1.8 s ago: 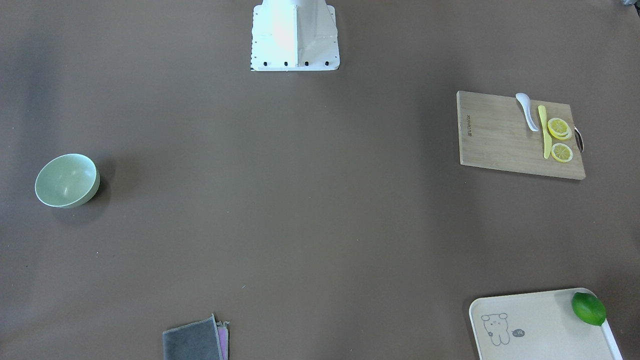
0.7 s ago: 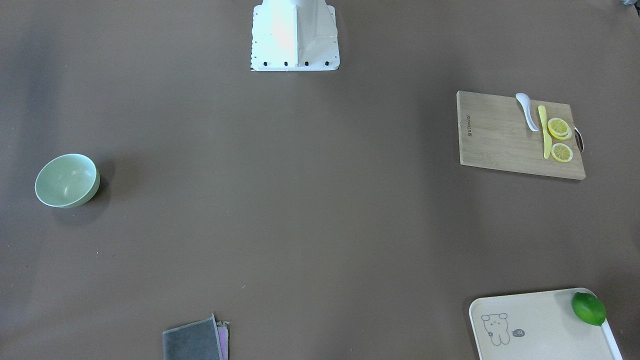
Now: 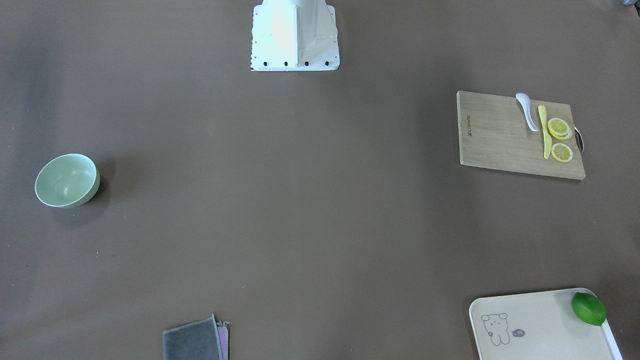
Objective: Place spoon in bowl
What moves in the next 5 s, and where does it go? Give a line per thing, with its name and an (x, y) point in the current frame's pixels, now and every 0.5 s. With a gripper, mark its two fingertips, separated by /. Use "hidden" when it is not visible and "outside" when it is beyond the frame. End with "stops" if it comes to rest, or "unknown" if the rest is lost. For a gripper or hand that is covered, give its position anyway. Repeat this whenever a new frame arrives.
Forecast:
robot's left gripper: outside outside outside outside outside outside outside/(605, 155) outside/(601, 154) stops
robot's right gripper: outside outside outside outside outside outside (15, 140)/outside (27, 170)/outside (50, 182)/(15, 192) (65, 181)/(34, 189) (58, 185)/(55, 186)

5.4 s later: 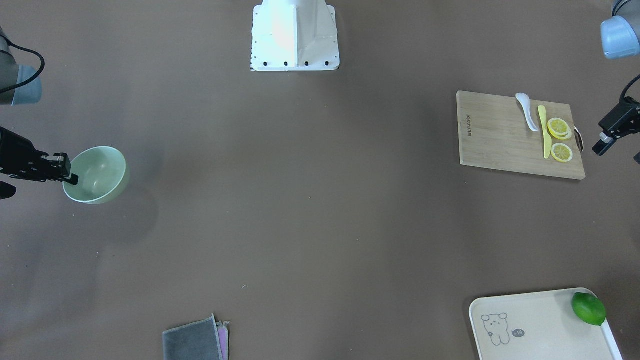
pale green bowl: (96, 175) (194, 164) (288, 154) (299, 162) (310, 169) stops
robot's left gripper: (637, 163)/(598, 154) (638, 164)/(599, 156) (637, 172)/(600, 162) (617, 173)/(581, 163) (578, 169)/(544, 159) (560, 123)/(530, 119) (578, 95)/(550, 93) (550, 111)/(521, 108) (541, 121)/(513, 119) (531, 124)/(518, 123) (529, 124)/(520, 123)
robot's right gripper: (79, 181)/(78, 182) (185, 175)/(184, 175) (267, 159)/(266, 159) (286, 164)/(284, 164) (282, 174)/(257, 176) (241, 187)/(204, 192) (220, 178)/(183, 186) (224, 175)/(188, 183) stops

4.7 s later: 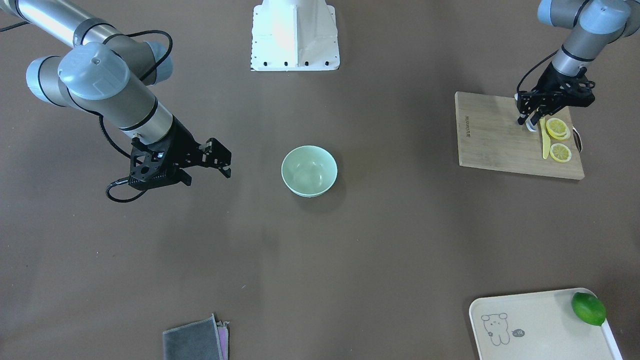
white soup spoon: (525, 111) (524, 111) (523, 111) (523, 111) (523, 111) (521, 107) (513, 99) (473, 116) (382, 139) (324, 158) (317, 170)
robot's left gripper: (531, 125)/(519, 124) (529, 123)/(520, 122) (530, 123)/(522, 122) (531, 124)/(521, 123) (528, 124)/(522, 124) (527, 122)/(522, 121) (521, 112)/(515, 111) (465, 140)/(460, 138) (363, 166)/(357, 164) (312, 179)/(305, 177) (323, 191)/(316, 189)
robot's right gripper: (228, 175)/(192, 183) (230, 174)/(194, 181) (233, 172)/(197, 179) (235, 172)/(199, 179) (235, 172)/(199, 179) (236, 172)/(200, 179) (235, 170)/(199, 178) (189, 181)/(152, 188) (73, 187)/(31, 200) (12, 182)/outside outside

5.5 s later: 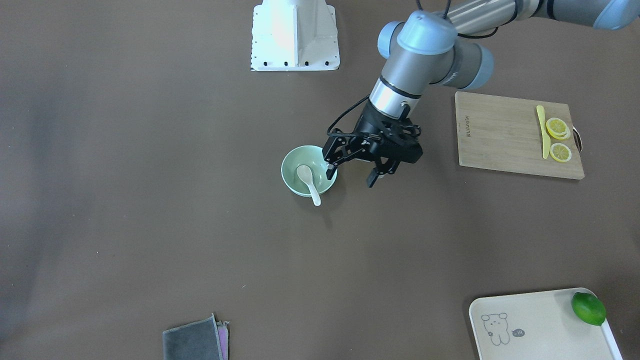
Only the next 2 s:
robot's left gripper: (376, 183)/(341, 176) (515, 167)/(470, 155) outside/(625, 146) outside outside

